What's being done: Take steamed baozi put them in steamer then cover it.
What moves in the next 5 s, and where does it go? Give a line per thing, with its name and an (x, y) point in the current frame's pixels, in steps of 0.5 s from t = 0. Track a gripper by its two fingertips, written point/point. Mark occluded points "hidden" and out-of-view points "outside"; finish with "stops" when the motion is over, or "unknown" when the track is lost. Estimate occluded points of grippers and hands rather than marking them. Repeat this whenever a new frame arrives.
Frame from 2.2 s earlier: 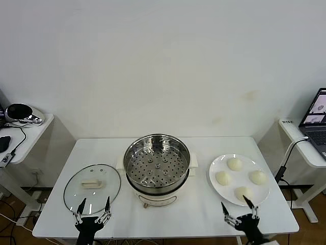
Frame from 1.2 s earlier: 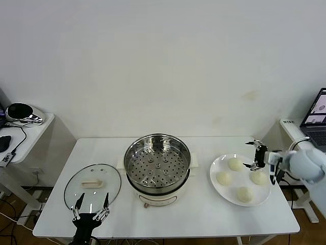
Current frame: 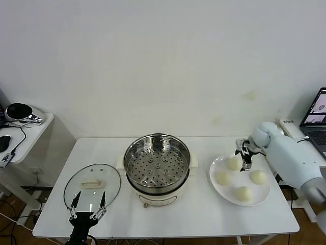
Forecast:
white baozi: (235, 164) (235, 164) (235, 164) (236, 157) (229, 138) (201, 133) (164, 141) (156, 146) (155, 149) stops
robot's left gripper: (80, 191)/(104, 191) (80, 191)/(104, 192) (81, 192)/(105, 193) (81, 191)/(106, 193) (84, 191)/(108, 192) (78, 191)/(103, 192) (74, 190)/(99, 191) (71, 189)/(97, 190) (71, 190)/(97, 190) (70, 190)/(97, 190) (73, 187)/(99, 189)
robot's right gripper: (235, 156)/(239, 172) (234, 156)/(237, 170) (236, 159)/(238, 170) (237, 149)/(239, 160) (222, 124)/(226, 137) (179, 129)/(187, 141) (154, 140)/(166, 147) (149, 147)/(161, 151) (149, 146)/(166, 151) (165, 130)/(181, 143) (215, 141)/(223, 159)

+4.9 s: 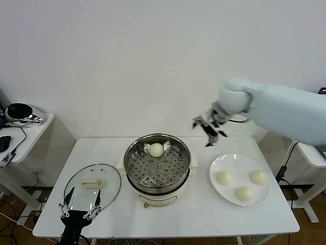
white baozi: (223, 178) (223, 178) (223, 178) (223, 178) (218, 175) (200, 163) (181, 151) (162, 147) (143, 162) (140, 164) (143, 162)
robot's right gripper: (211, 137)/(219, 155) (227, 161)/(233, 180) (223, 170)/(228, 188) (222, 169)/(226, 186) (223, 173)/(225, 184) (224, 154)/(226, 166) (188, 132)/(191, 146) (153, 148)/(155, 161) (142, 159)/(142, 172) (140, 158)/(140, 171) (145, 150)/(146, 168)

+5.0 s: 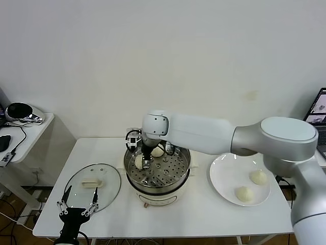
white baozi: (244, 194) (244, 194) (244, 194) (244, 194) (244, 194) (244, 194) (244, 194) (243, 185) (224, 155) (183, 144) (171, 157)
robot's left gripper: (70, 185)/(96, 187) (75, 183)/(100, 186) (78, 185)/(103, 188) (78, 187)/(103, 190) (78, 189)/(104, 193) (78, 190)/(103, 193) (78, 190)/(103, 193) (78, 189)/(103, 192) (77, 187)/(102, 191) (71, 186)/(97, 189) (69, 186)/(95, 188)
robot's right gripper: (145, 151)/(145, 169) (161, 141)/(164, 161) (208, 148)/(211, 169) (238, 167)/(244, 187) (246, 180)/(255, 199) (245, 186)/(252, 205) (242, 189)/(247, 203) (243, 179)/(248, 193) (214, 138)/(219, 152) (164, 142)/(173, 154) (147, 164)/(161, 172)

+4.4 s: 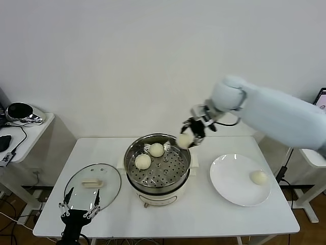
white baozi: (185, 141) (173, 154) (162, 167) (155, 175) stops
white baozi: (259, 177) (259, 177) (259, 177) (259, 177) (259, 177) (259, 177) (259, 177) (259, 177) (258, 175) (257, 173) (235, 154)
robot's right gripper: (172, 137)/(180, 151) (148, 160)/(161, 170) (147, 173)/(163, 178) (147, 162)/(167, 169) (188, 134)/(201, 151) (238, 148)/(245, 166) (259, 164)/(264, 182) (263, 169)/(266, 186) (258, 169)/(261, 185) (256, 169)/(259, 181) (244, 144)/(246, 157)

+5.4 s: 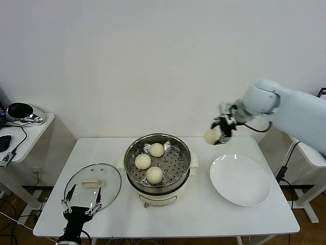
white baozi: (212, 136) (172, 148) (171, 159) stops
robot's left gripper: (75, 184)/(100, 187) (73, 184)/(98, 187) (73, 185)/(99, 188) (73, 185)/(99, 188) (73, 183)/(99, 186) (70, 185)/(95, 188) (62, 190)/(88, 193) (56, 196)/(73, 206) (69, 189)/(76, 201) (78, 176)/(83, 188) (85, 169)/(90, 180)
robot's right gripper: (206, 130)/(208, 145) (174, 144)/(175, 159) (172, 153)/(173, 167) (172, 153)/(172, 168) (175, 144)/(173, 163) (180, 130)/(171, 148) (201, 119)/(183, 132) (262, 148)/(239, 150) (294, 165)/(268, 162) (309, 174)/(281, 170) (314, 178)/(285, 173)

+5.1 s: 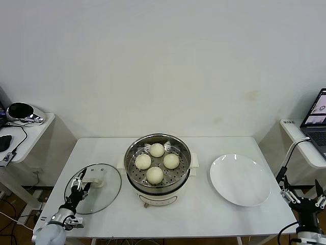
glass lid with cream handle: (92, 189) (92, 189) (90, 188) (71, 180) (79, 162) (111, 157) (139, 157) (153, 159) (157, 160) stops
robot's left gripper: (86, 168)/(91, 179) (88, 165)/(91, 174) (88, 170)/(89, 172) (71, 164)/(71, 165) (61, 139)/(62, 140) (107, 134)/(108, 136) (135, 133)/(136, 135) (150, 135)/(151, 137) (155, 137)/(155, 138) (156, 140)/(156, 141) (159, 141)/(159, 143)
robot's right gripper: (314, 178)/(285, 173) (310, 179)/(282, 174) (306, 178)/(277, 174) (301, 175)/(273, 172) (292, 175)/(265, 173) (284, 175)/(258, 173) (279, 177)/(253, 175) (277, 178)/(251, 177) (276, 179)/(251, 178) stops

